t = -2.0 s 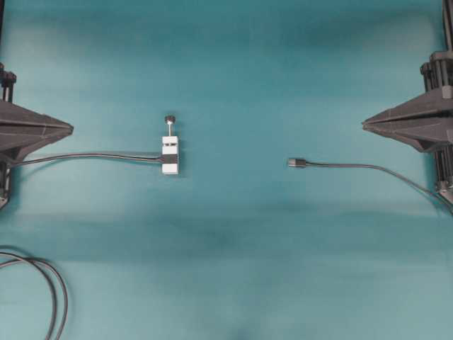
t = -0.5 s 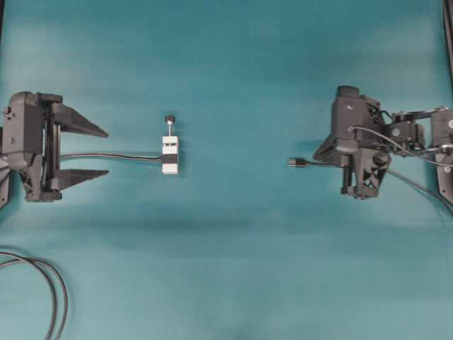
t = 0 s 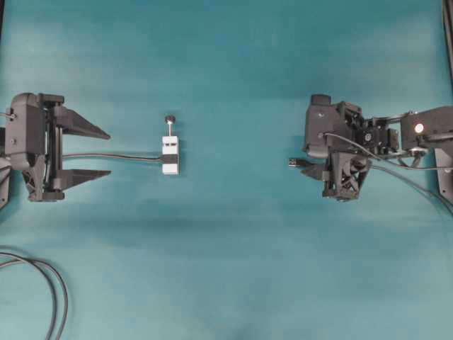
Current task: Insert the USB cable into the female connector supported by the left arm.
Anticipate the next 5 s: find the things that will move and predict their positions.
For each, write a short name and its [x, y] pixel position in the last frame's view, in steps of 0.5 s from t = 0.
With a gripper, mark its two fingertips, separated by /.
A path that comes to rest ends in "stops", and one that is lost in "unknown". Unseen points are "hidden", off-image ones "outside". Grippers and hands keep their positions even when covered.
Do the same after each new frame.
black USB cable plug: [297, 163] [297, 163] [297, 163] [297, 163] [297, 163] [298, 163] [298, 163] [299, 163] [295, 163] [279, 157] [258, 152]
robot's left gripper: [111, 133]/[111, 175] [111, 133]/[110, 175] [110, 134]/[109, 175] [109, 134]/[110, 174] [111, 134]/[111, 174] [110, 135]/[111, 175] [110, 135]/[111, 175] [110, 135]/[111, 175] [109, 135]/[110, 175] [108, 136]/[109, 176] [125, 140]/[127, 178]
robot's right gripper: [300, 173]/[302, 145] [300, 171]/[302, 147] [300, 170]/[302, 146] [309, 169]/[311, 145] [302, 175]/[303, 152] [304, 175]/[306, 152] [306, 173]/[307, 156] [309, 171]/[310, 158] [303, 171]/[304, 159] [285, 162]/[285, 149] [261, 157]/[263, 144]

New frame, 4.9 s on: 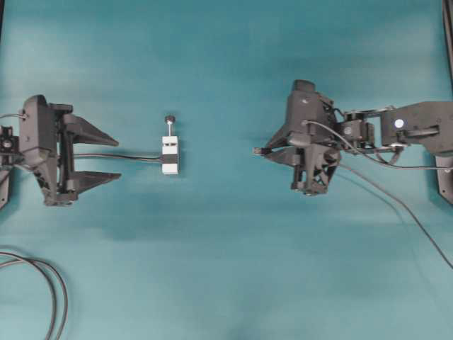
black USB cable plug: [263, 152] [239, 152] [215, 155] [200, 163] [193, 160] [190, 157] [188, 155] [187, 156] stops
robot's left gripper: [120, 139]/[121, 177] [140, 139]/[143, 176] [156, 129]/[159, 166] [157, 133]/[160, 170] [159, 139]/[161, 170] [163, 141]/[165, 168] [164, 141]/[166, 168] [164, 141]/[165, 168] [164, 142]/[165, 168] [164, 142]/[165, 169] [167, 151]/[167, 178]
robot's right gripper: [266, 157]/[267, 144] [239, 156]/[241, 143] [213, 159]/[214, 146] [199, 169]/[200, 156] [190, 167]/[191, 154] [188, 161]/[189, 148] [186, 161]/[187, 148] [184, 162]/[185, 149] [183, 166]/[184, 153] [182, 166]/[183, 153] [182, 162]/[182, 150]

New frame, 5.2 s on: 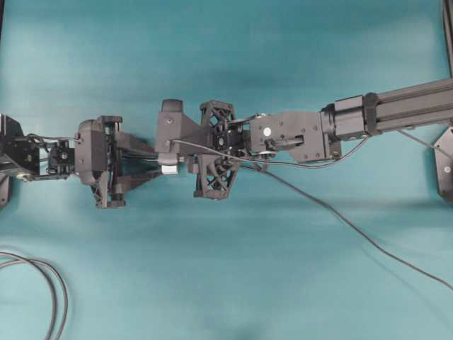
robot's left gripper: [168, 151]/[168, 178] [168, 151]/[168, 178] [168, 150]/[168, 177] [167, 150]/[168, 174] [167, 150]/[167, 173] [166, 150]/[166, 173] [166, 150]/[166, 174] [166, 151]/[166, 174] [165, 151]/[165, 173] [161, 146]/[162, 168] [162, 145]/[163, 167]

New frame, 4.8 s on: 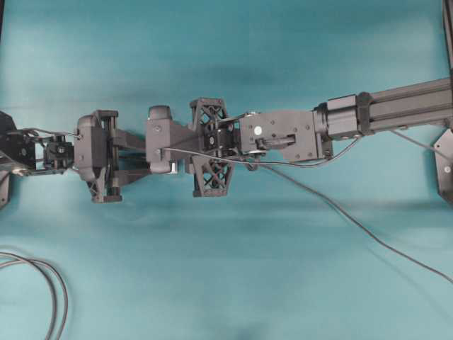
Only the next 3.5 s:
robot's left gripper: [162, 145]/[162, 167] [165, 144]/[166, 165] [166, 143]/[167, 165] [166, 143]/[167, 165] [170, 148]/[171, 169] stops

